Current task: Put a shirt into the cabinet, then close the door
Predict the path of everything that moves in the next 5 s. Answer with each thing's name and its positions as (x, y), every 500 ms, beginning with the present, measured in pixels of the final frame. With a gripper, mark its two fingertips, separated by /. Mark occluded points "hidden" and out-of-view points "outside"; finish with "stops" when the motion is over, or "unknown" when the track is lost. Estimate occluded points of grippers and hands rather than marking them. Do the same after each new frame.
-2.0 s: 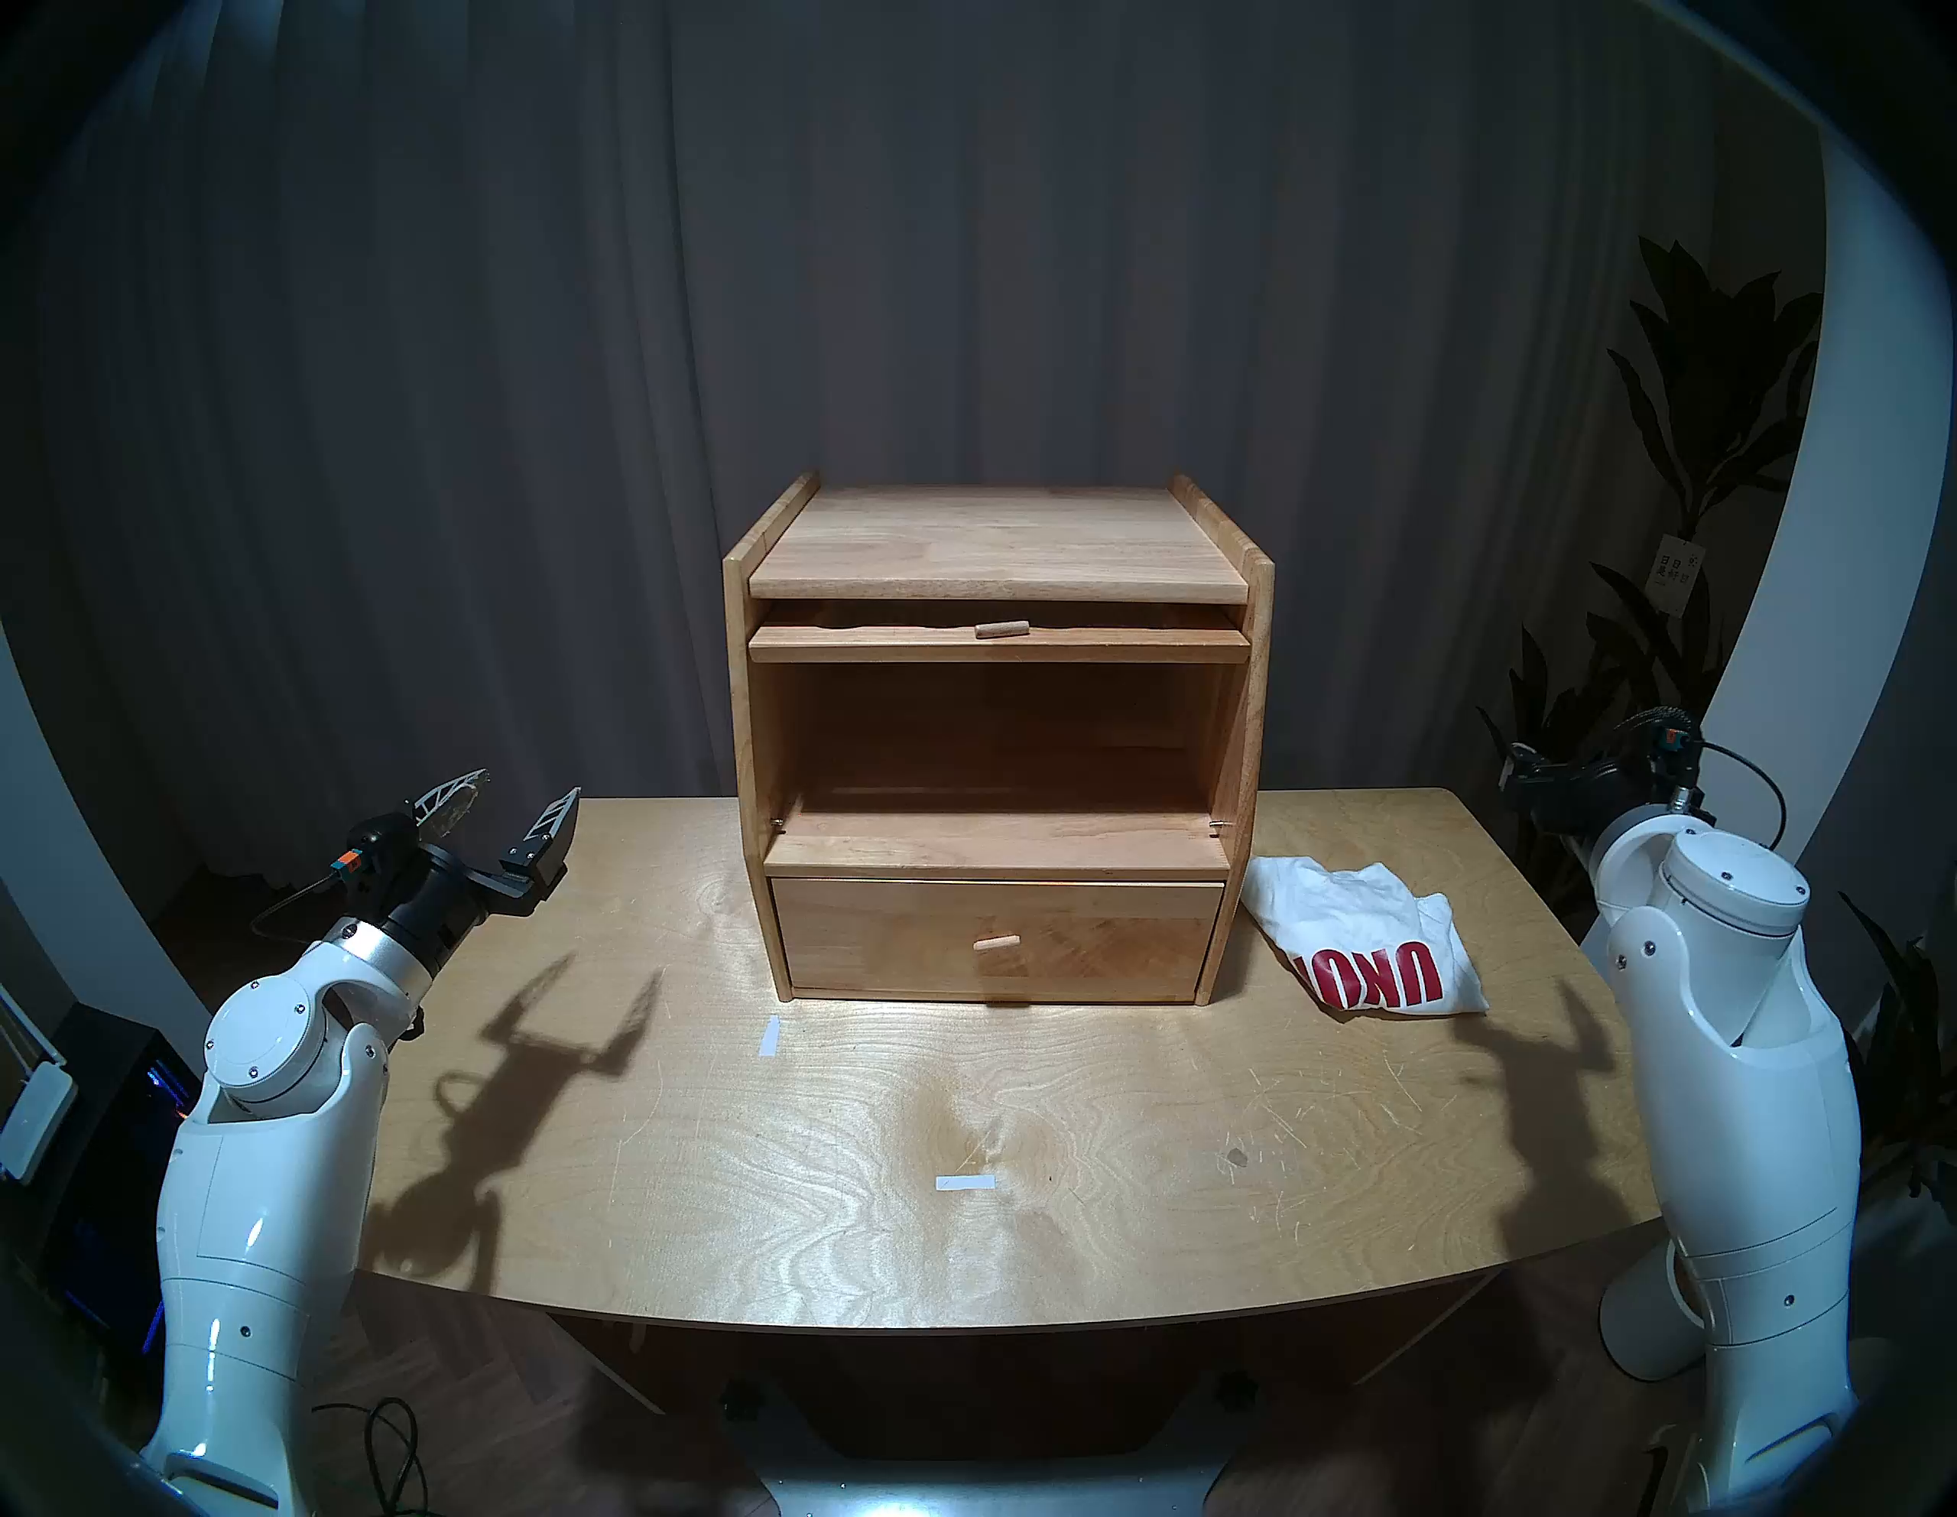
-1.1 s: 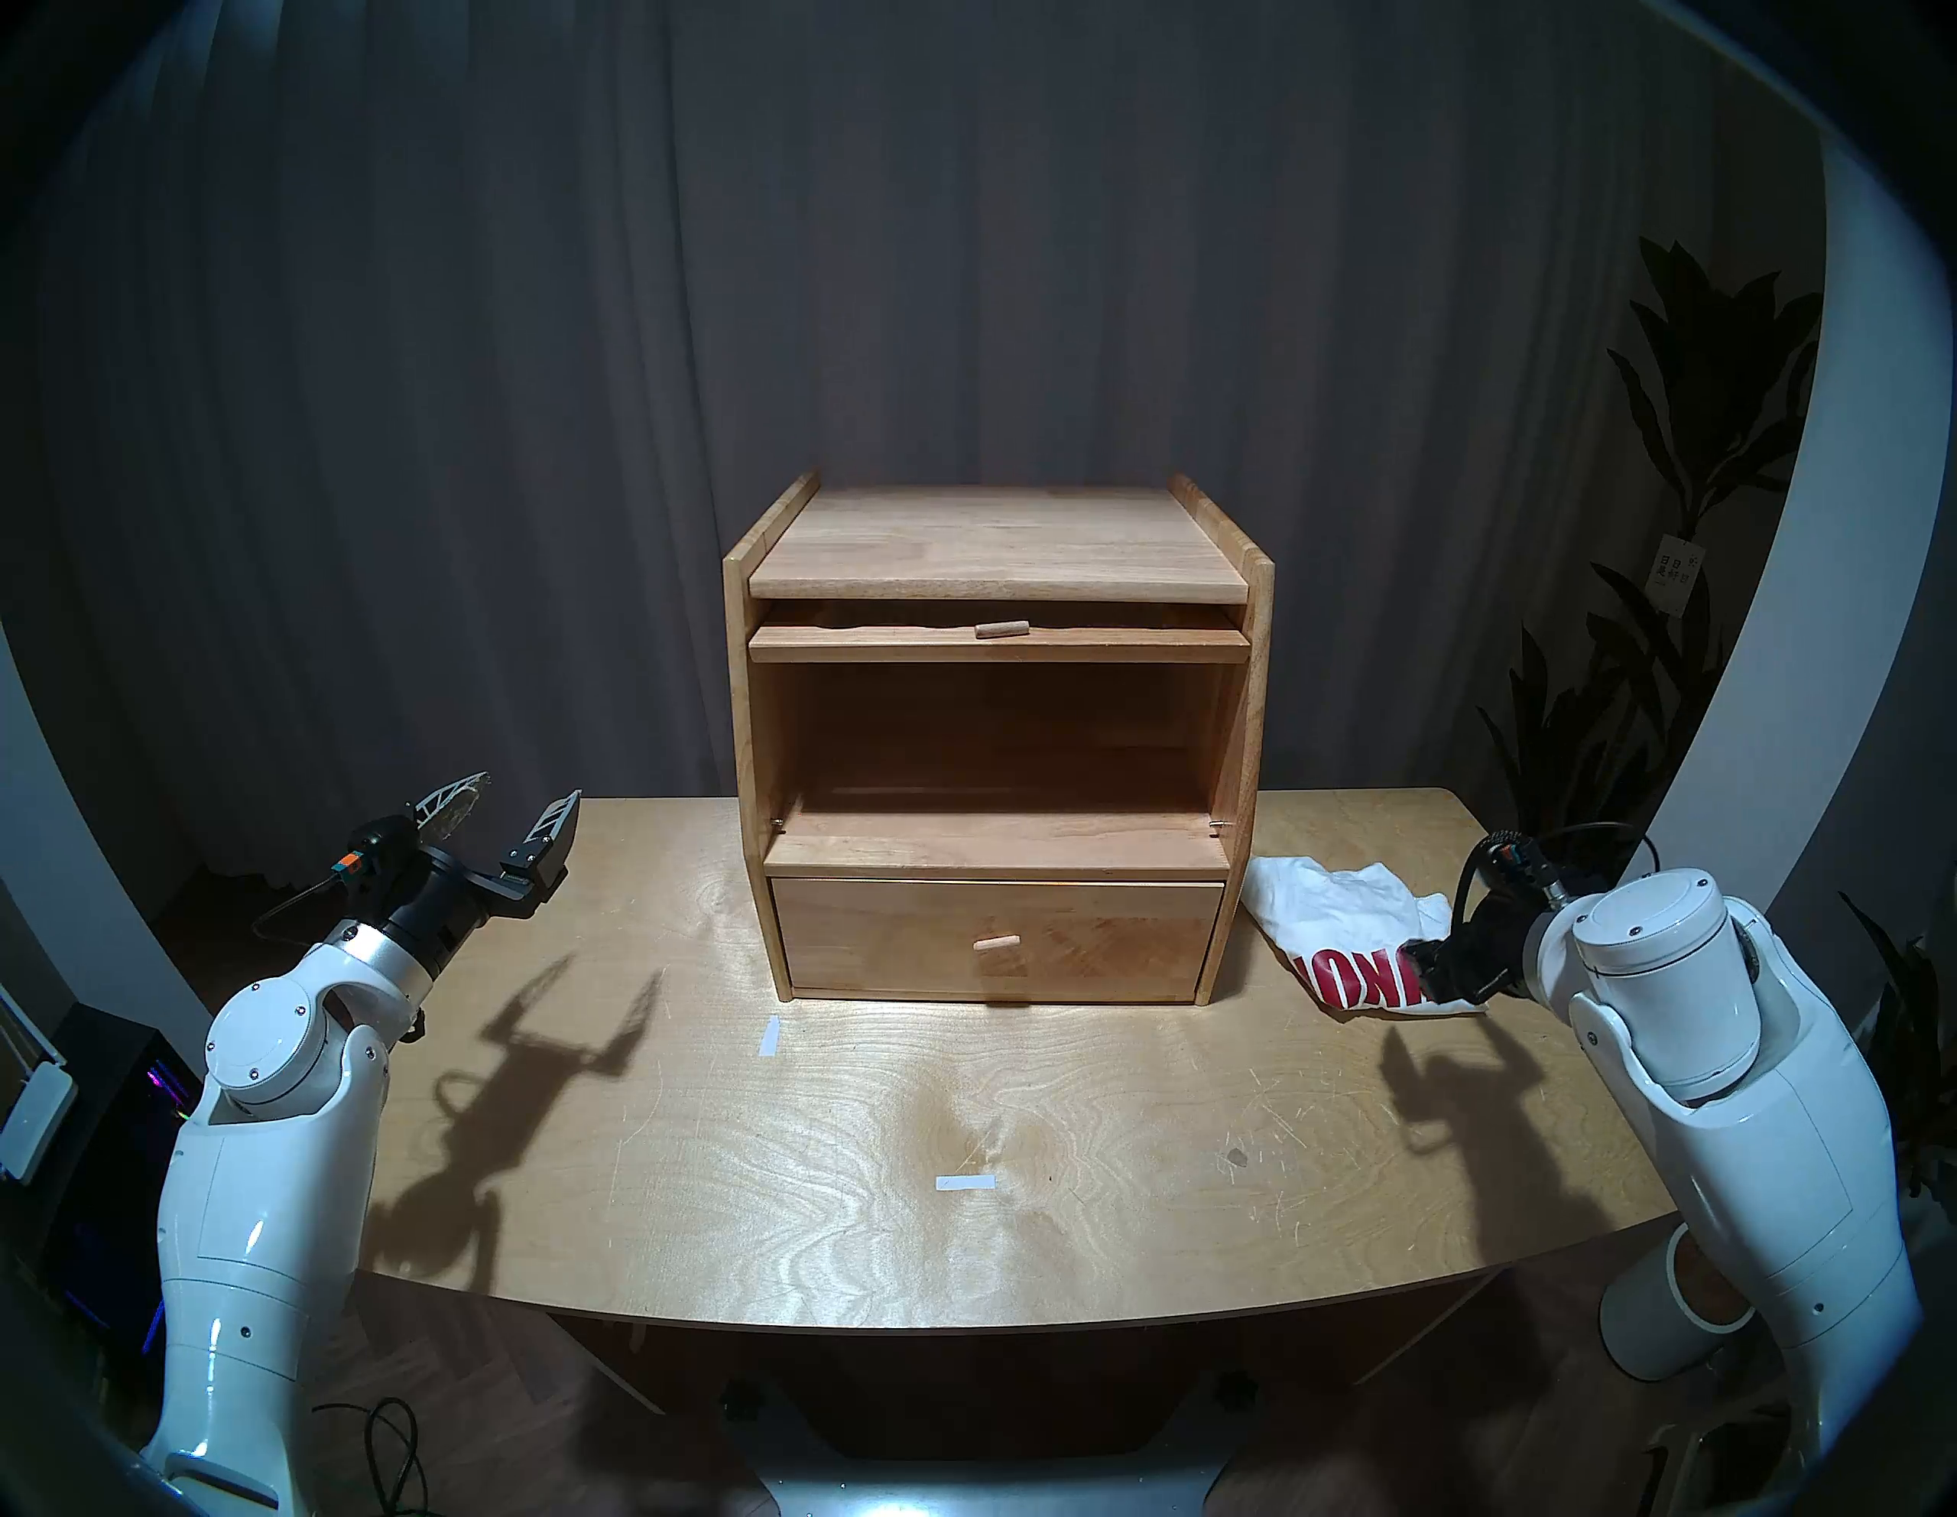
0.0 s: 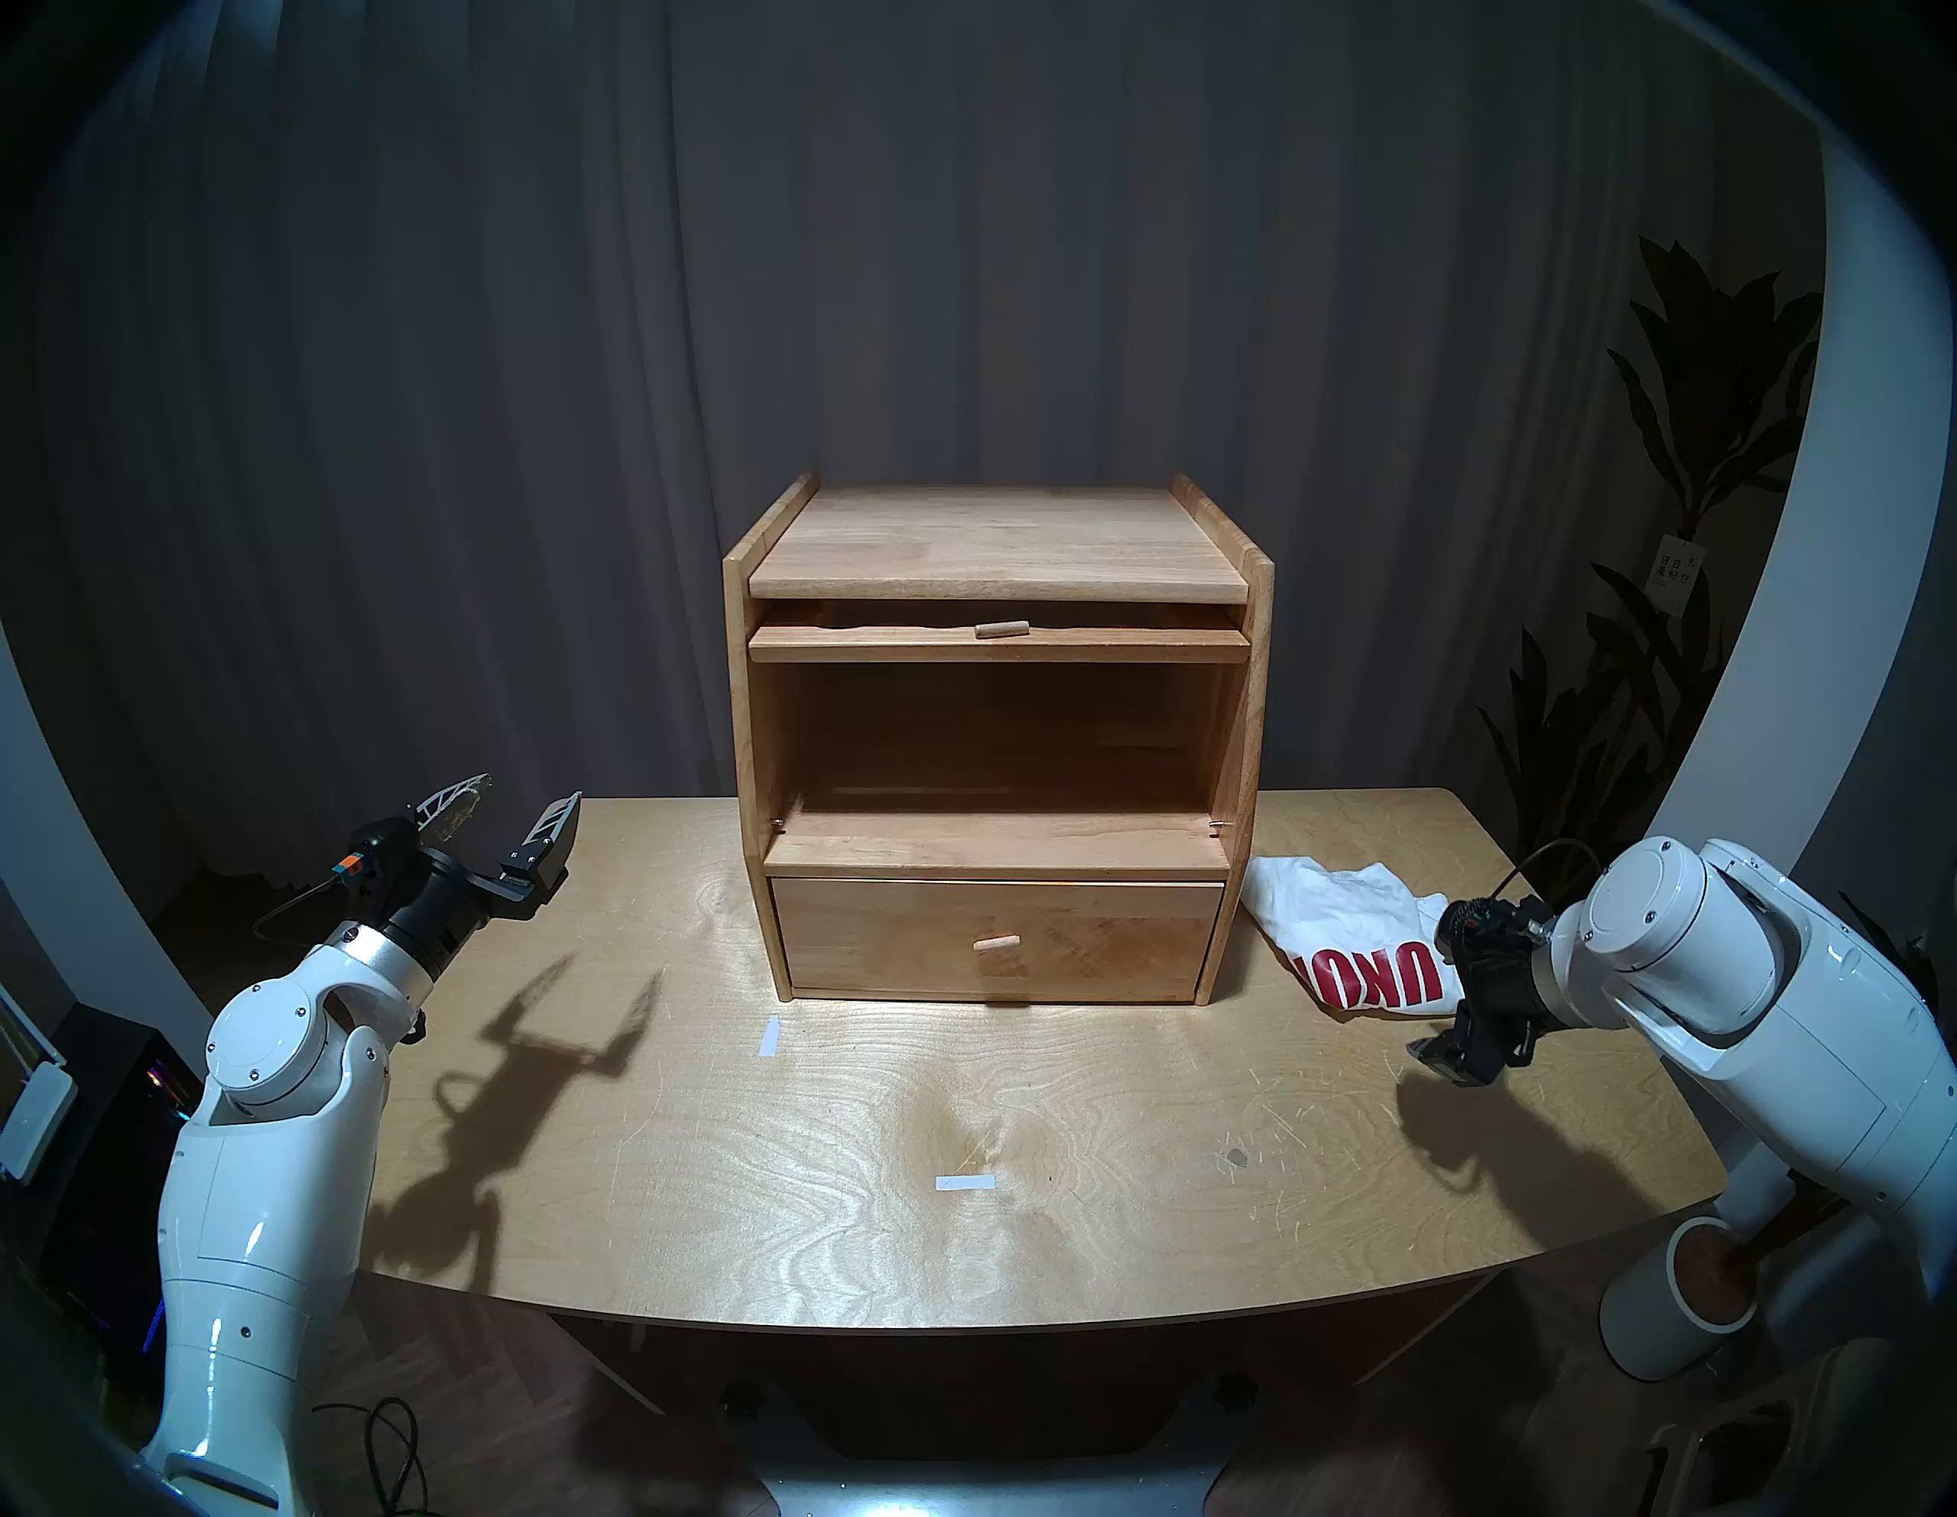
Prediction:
white shirt with red lettering: (1364, 936) (1363, 935) (1358, 932) (1345, 920) (1325, 887) (1348, 731) (1359, 517) (1248, 455) (1071, 481) (985, 622) (993, 779)
robot's right gripper: (1445, 966)/(1412, 1046) (1493, 979)/(1481, 1063) (1400, 936)/(1405, 1018) (1386, 922)/(1385, 997) (1364, 912)/(1363, 915) (1426, 662)/(1424, 664) (1486, 426)/(1482, 427) (1303, 386)/(1299, 387) (1169, 343)/(1166, 344) (1070, 502)/(1067, 501) (1046, 705)/(1043, 704)

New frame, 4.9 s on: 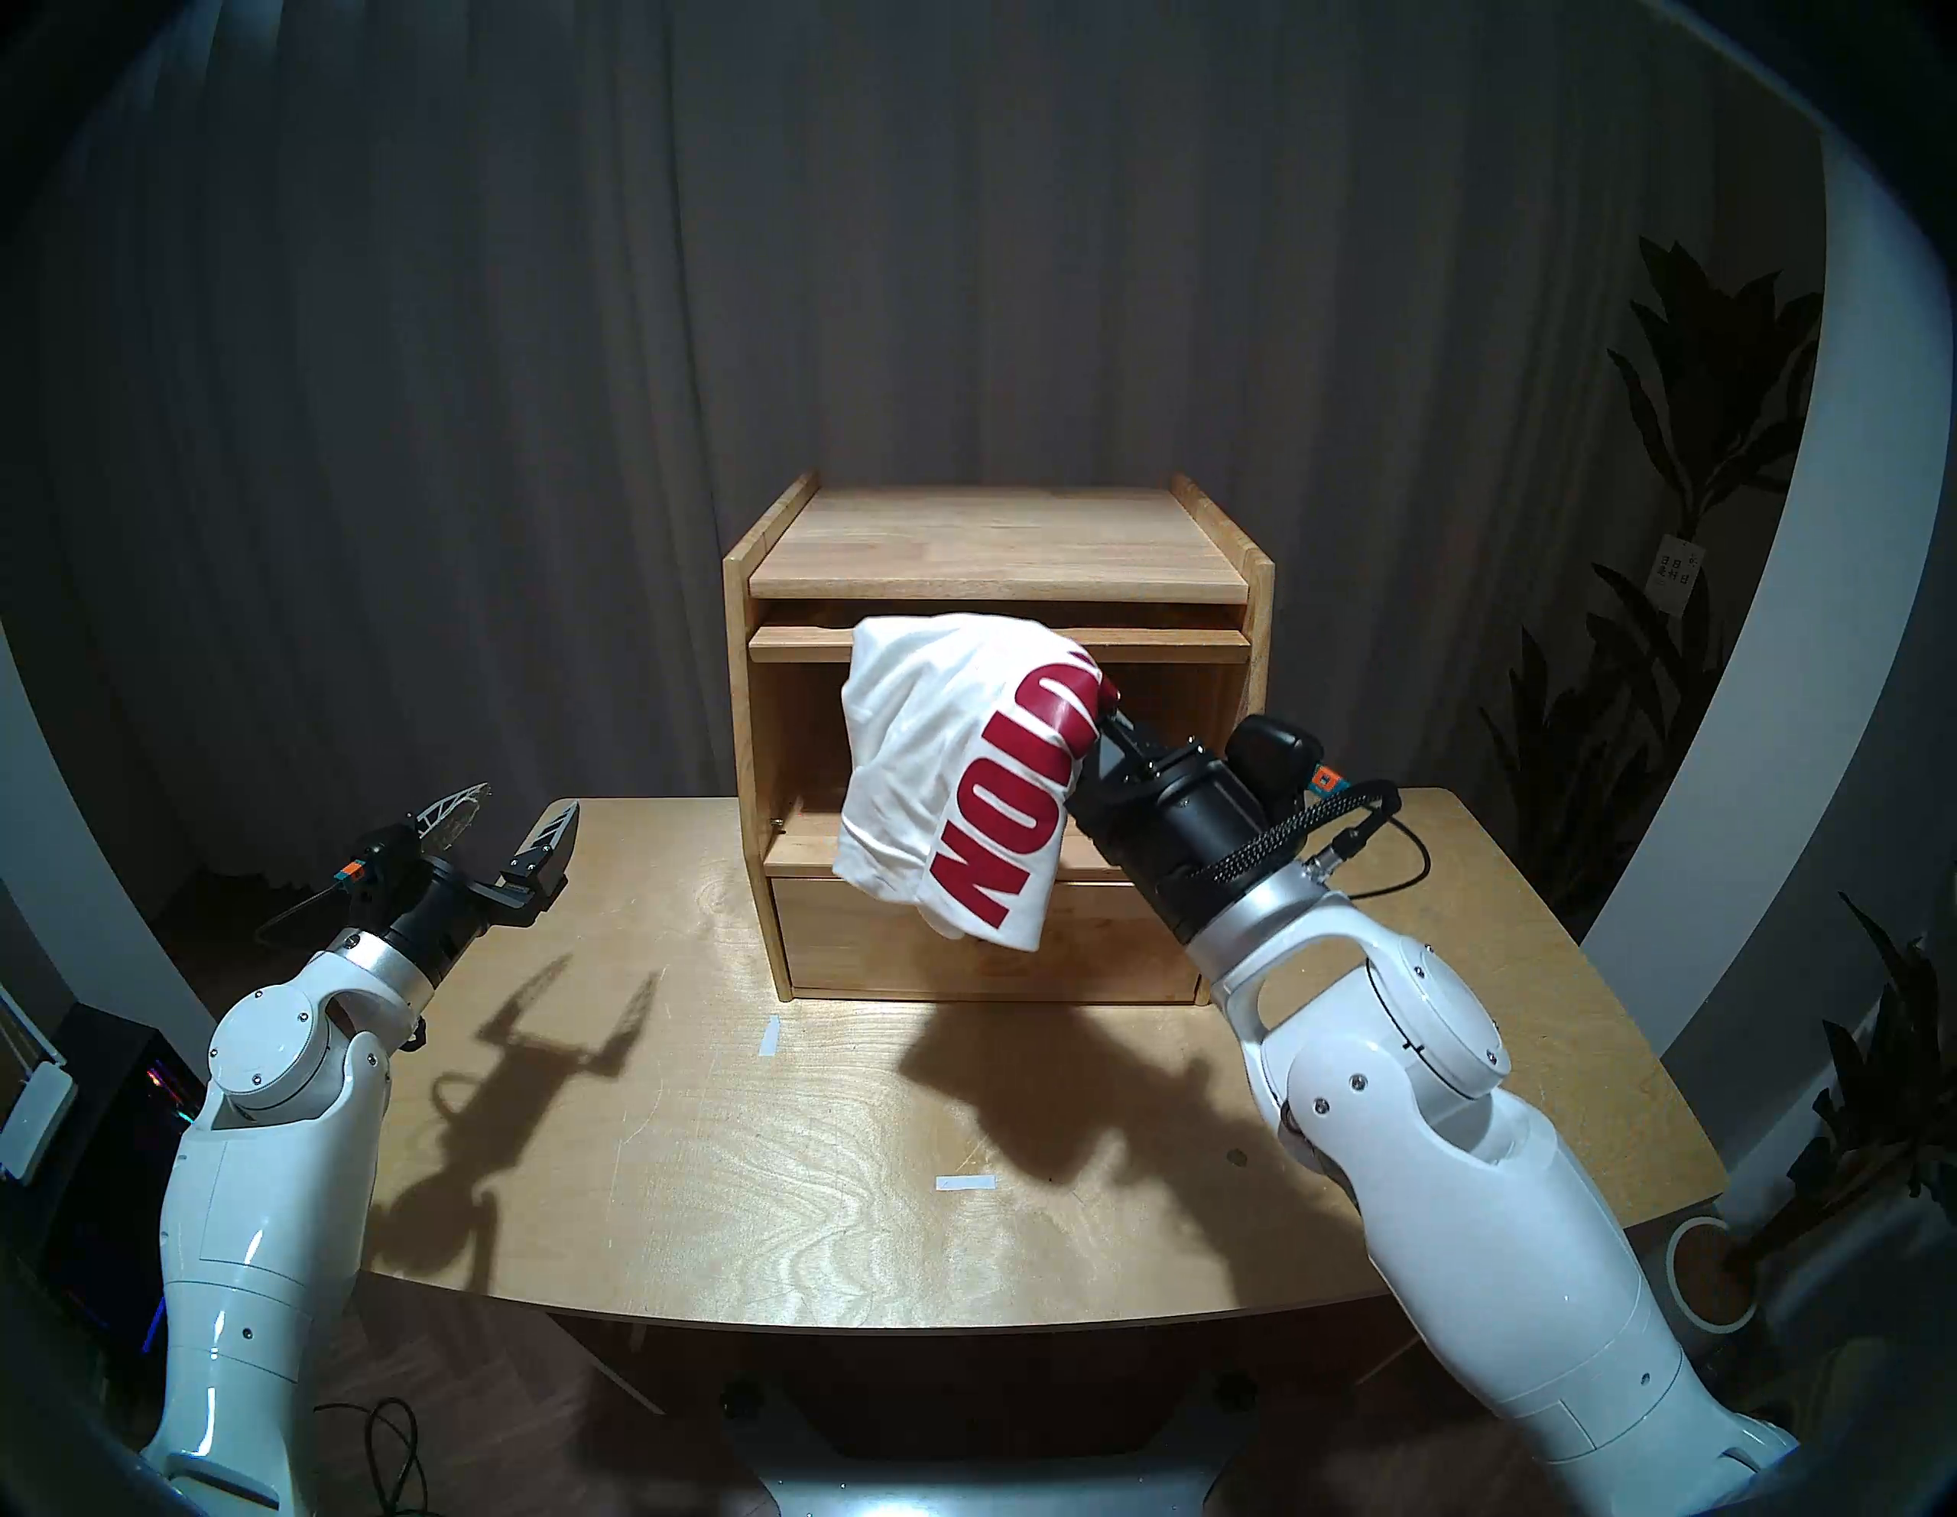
white shirt with red lettering: (966, 771) (1098, 814) (1229, 795) (1166, 810) (1113, 814) (1075, 801) (1052, 782) (1032, 762) (1013, 741) (1019, 741) (1032, 746)
robot's right gripper: (1046, 674)/(1043, 674) (1174, 734)/(1172, 733) (1314, 728)/(1310, 726) (1210, 731)/(1206, 731) (1169, 729)/(1165, 729) (1121, 698)/(1118, 698) (1092, 690)/(1089, 690) (1050, 680)/(1046, 680) (1035, 669)/(1032, 669) (1060, 619)/(1034, 619) (1127, 657)/(1035, 648)

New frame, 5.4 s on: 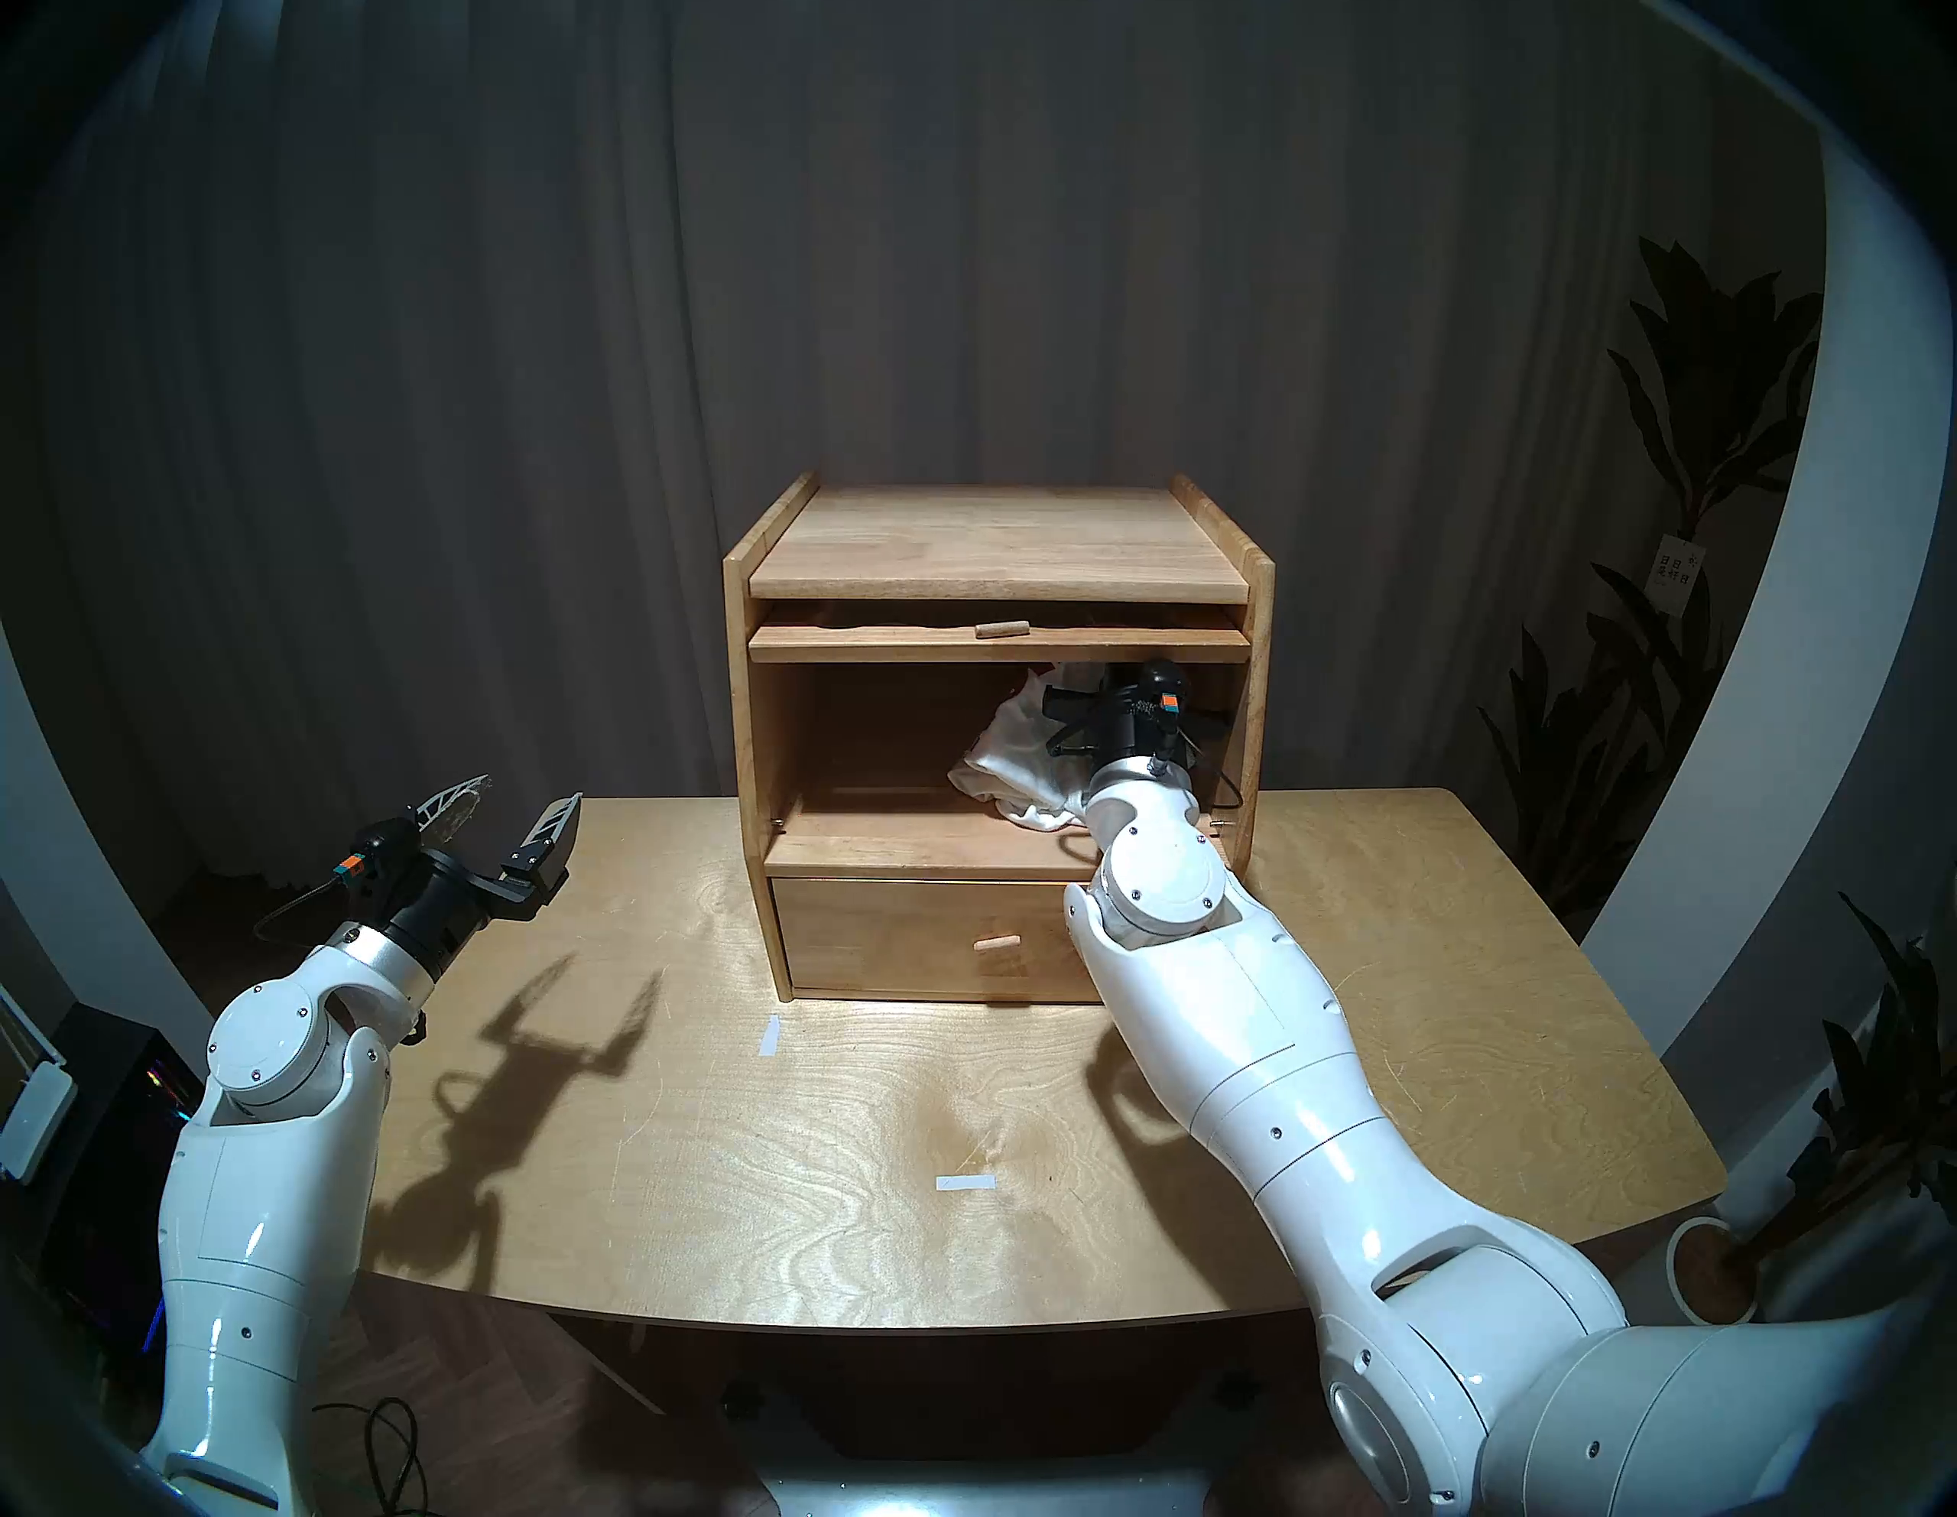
white shirt with red lettering: (1043, 749) (1028, 746) (1016, 752) (1010, 756) (1014, 758) (1013, 760) (1009, 763) (1005, 765) (1003, 765) (998, 763) (986, 757)
robot's right gripper: (1132, 623)/(1129, 622) (1075, 630)/(1063, 628) (1102, 679)/(1020, 657) (1169, 638)/(1083, 623) (1135, 665)/(1051, 660) (1075, 729)/(994, 728) (1073, 716)/(991, 712) (1101, 706)/(1031, 700) (1079, 785)/(1076, 785) (1072, 785)/(1069, 785) (1037, 782)/(1034, 781)

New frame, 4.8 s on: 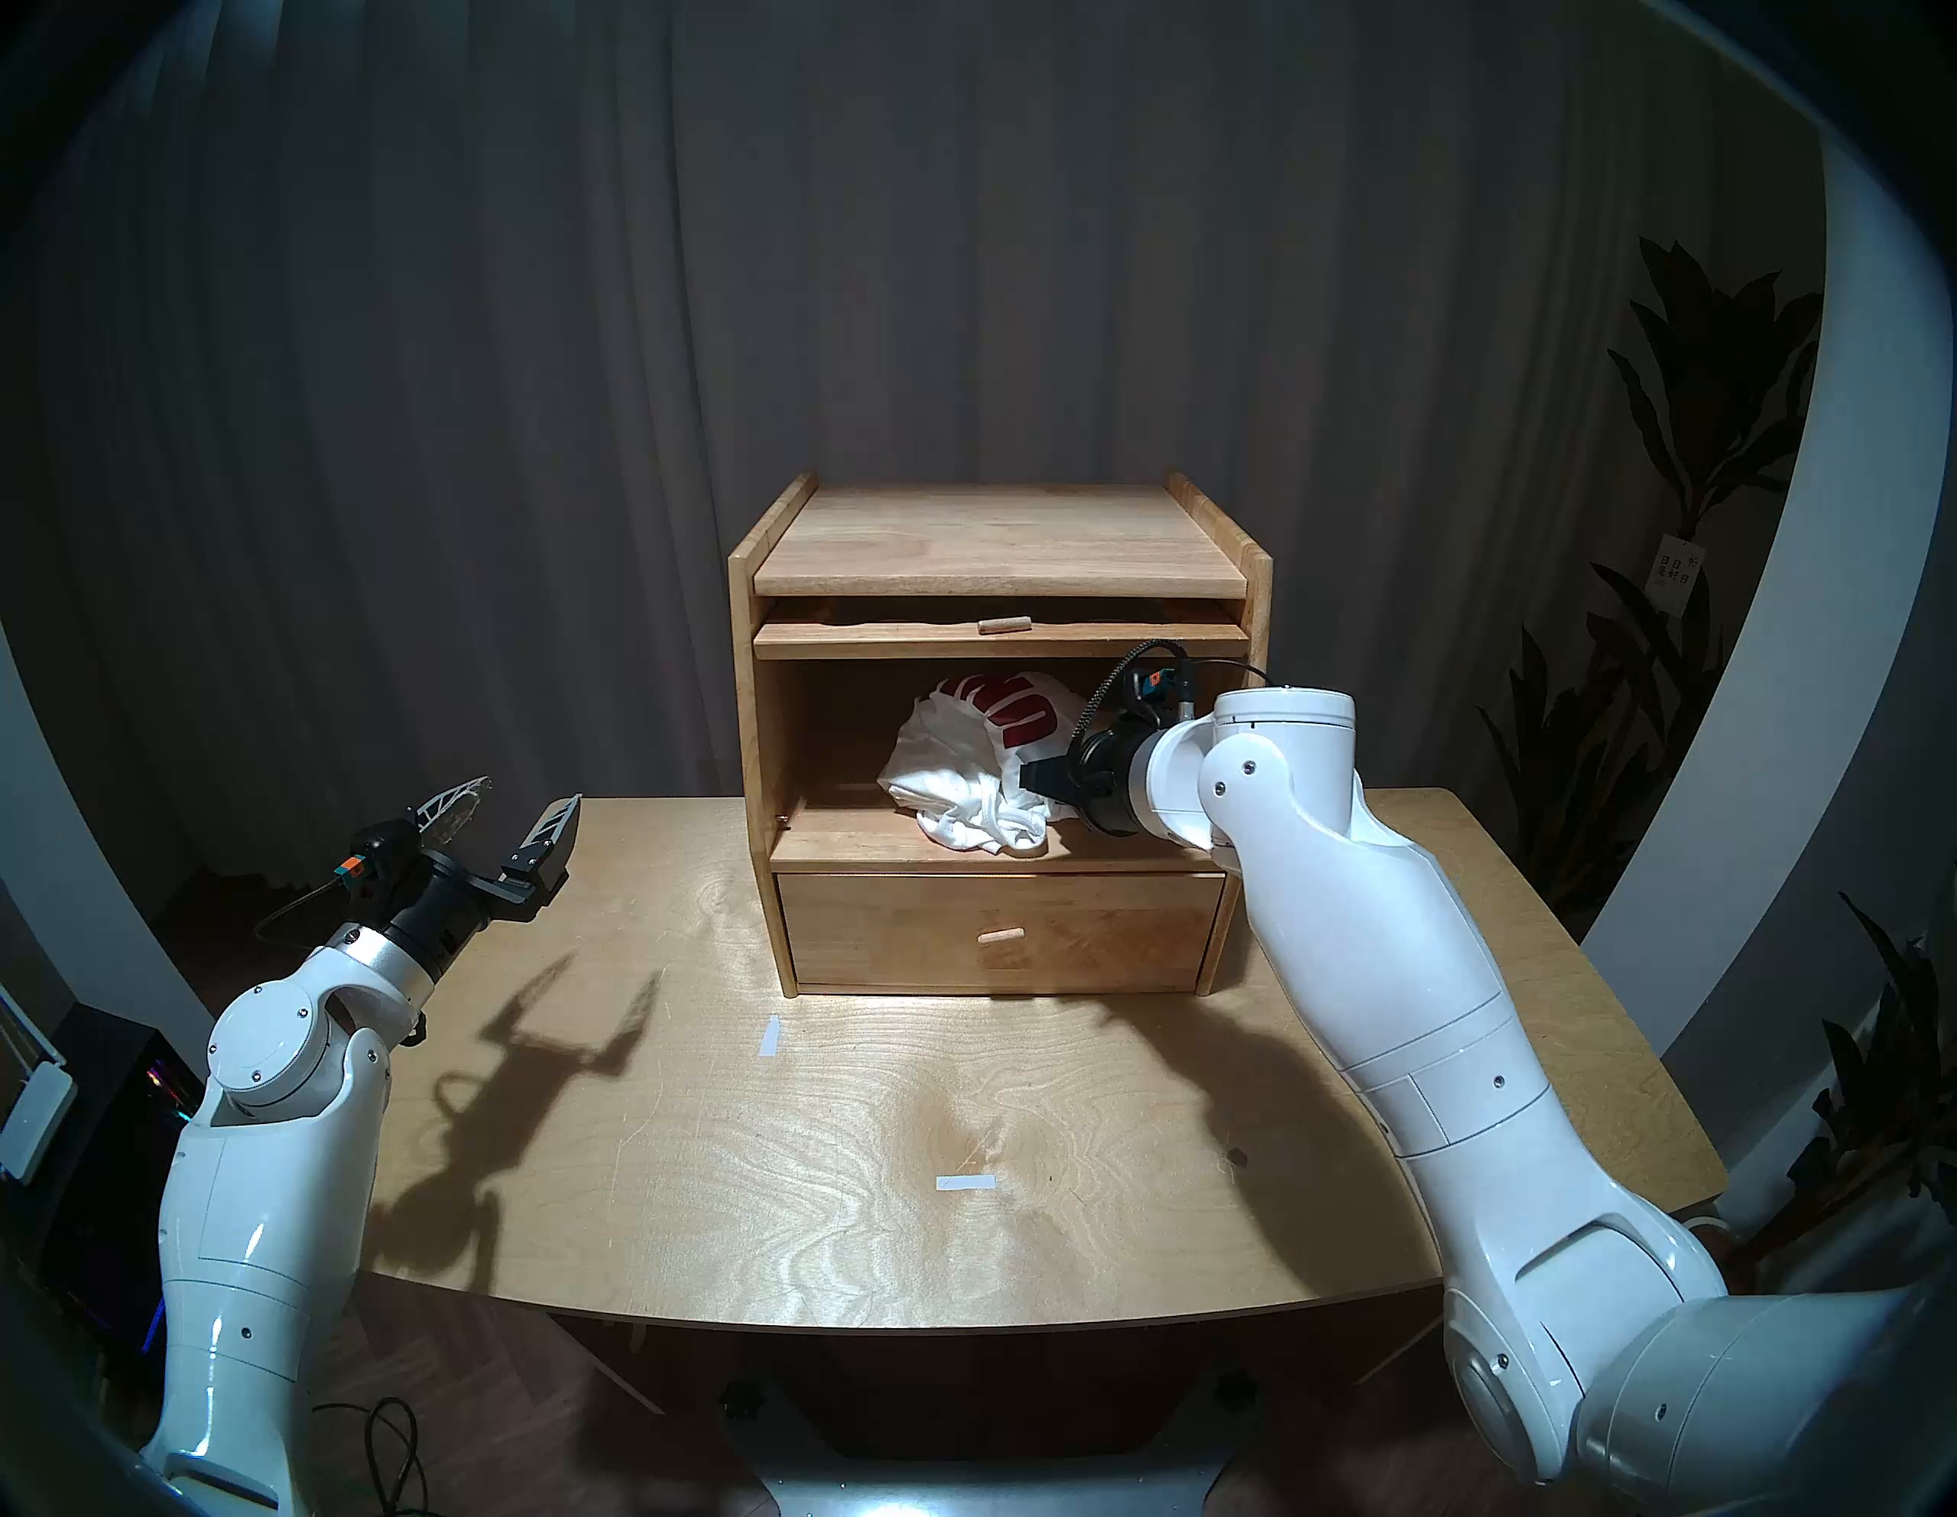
robot's right gripper: (1049, 781)/(1046, 781) (1024, 773)/(1022, 773) (1048, 766)/(974, 761) (1059, 738)/(1009, 735) (1042, 788)/(1038, 788) (1006, 762)/(1003, 762) (994, 714)/(991, 714) (1010, 702)/(1007, 702) (1012, 643)/(947, 651) (1021, 677)/(933, 675) (1026, 663)/(937, 650)

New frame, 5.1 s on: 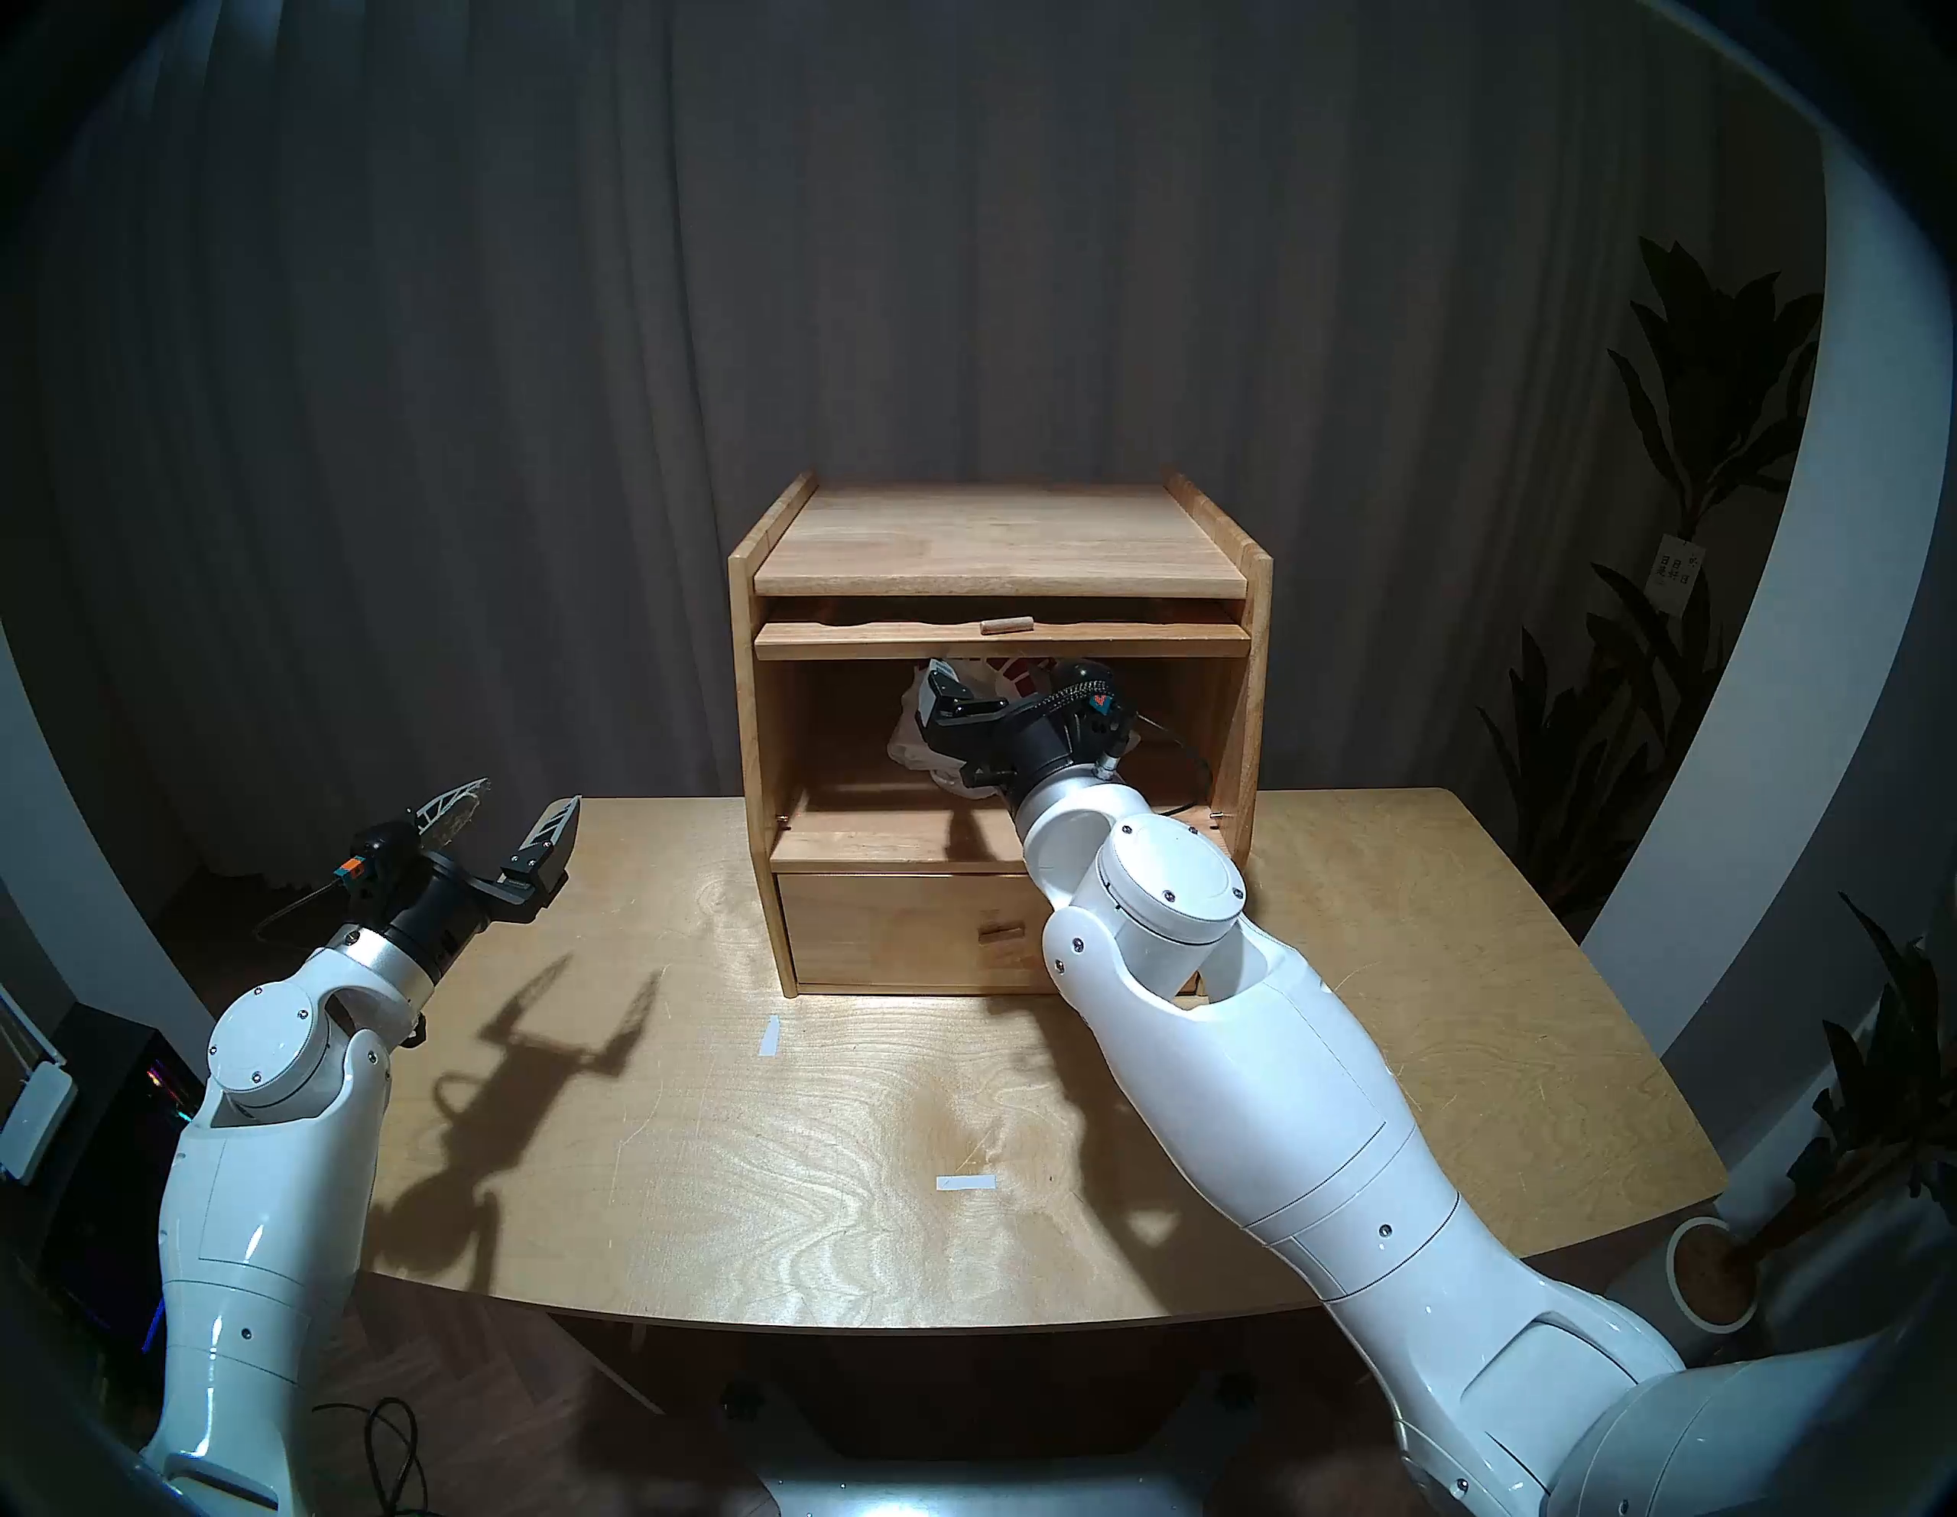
robot's right gripper: (1025, 664)/(936, 651) (911, 680)/(812, 669) (882, 616)/(769, 598) (1241, 369)/(1128, 311) (1632, 385)/(1524, 303) (1775, 613)/(1682, 551) (1694, 701)/(1604, 666) (1508, 646)/(1422, 632) (1510, 660)/(1429, 652) (1484, 693)/(1405, 684) (1473, 667)/(1394, 659)

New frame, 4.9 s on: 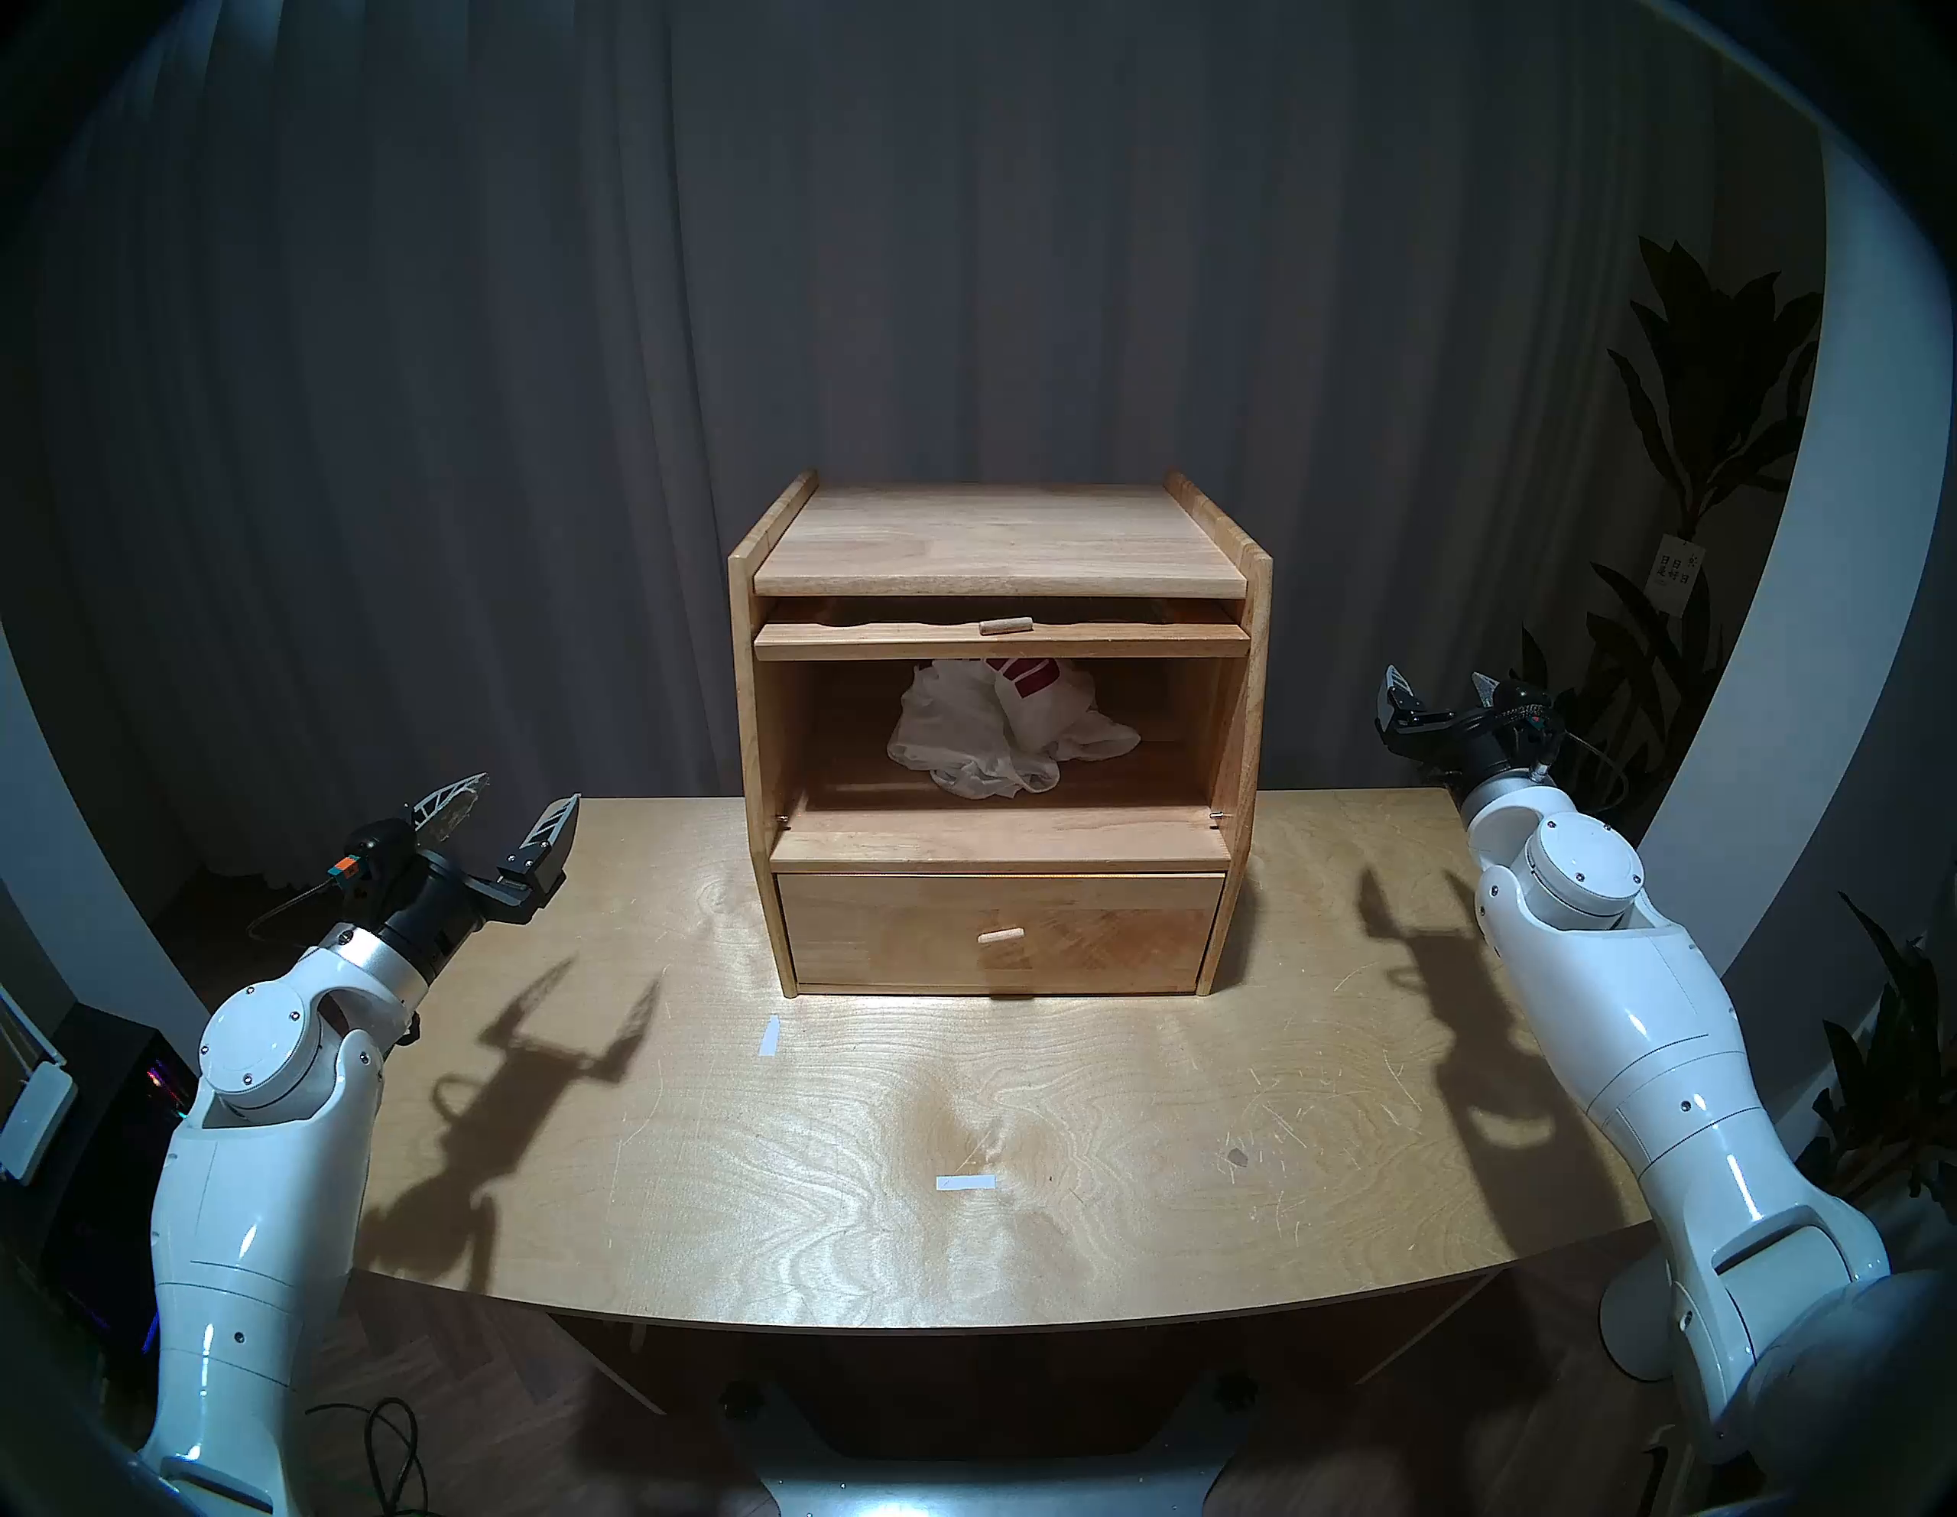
robot's left gripper: (489, 779)/(570, 800) (454, 775)/(541, 830) (534, 741)/(628, 836) (656, 798)/(734, 907) (731, 798)/(788, 900) (740, 732)/(794, 829) (711, 650)/(773, 744) (745, 646)/(801, 739) (864, 673)/(889, 758) (769, 608)/(790, 694) (801, 672)/(818, 771)

